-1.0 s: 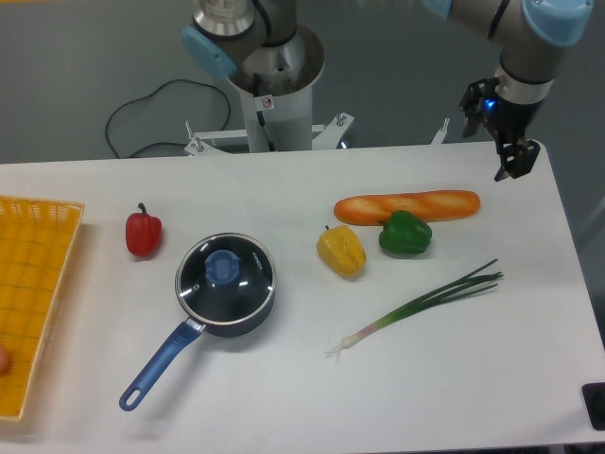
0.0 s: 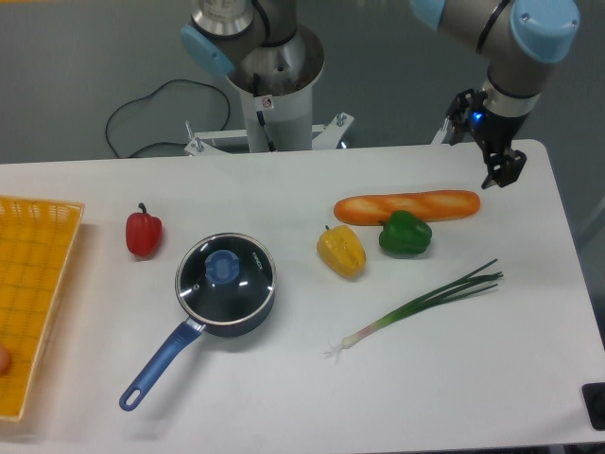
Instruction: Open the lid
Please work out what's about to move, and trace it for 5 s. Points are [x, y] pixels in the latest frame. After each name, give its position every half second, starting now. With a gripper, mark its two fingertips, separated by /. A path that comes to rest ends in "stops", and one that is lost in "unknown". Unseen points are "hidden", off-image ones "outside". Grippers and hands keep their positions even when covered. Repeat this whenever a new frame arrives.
gripper: [487, 183]/[457, 143] [480, 192]/[450, 151] [453, 227]/[419, 187] [397, 249]/[365, 208] [358, 263]/[328, 220] [332, 282]/[308, 238] [277, 299]/[267, 250] [239, 299]/[234, 250] [231, 294]/[227, 245] [231, 290]/[226, 244] [229, 289]/[224, 247]

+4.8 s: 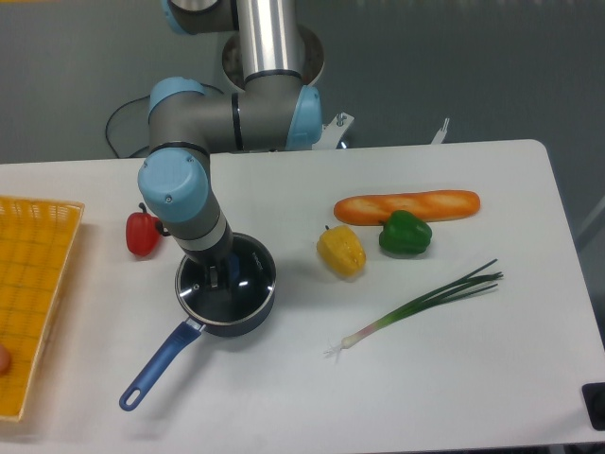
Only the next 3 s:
glass pot lid with blue knob: [226, 278] [226, 277] [226, 277] [237, 278] [258, 277] [283, 275] [294, 274]
gripper: [229, 290]/[224, 246] [229, 285]/[225, 250] [229, 283]/[225, 254] [237, 284]/[234, 254] [264, 280]/[257, 250] [293, 275]/[286, 251] [307, 273]/[298, 249]

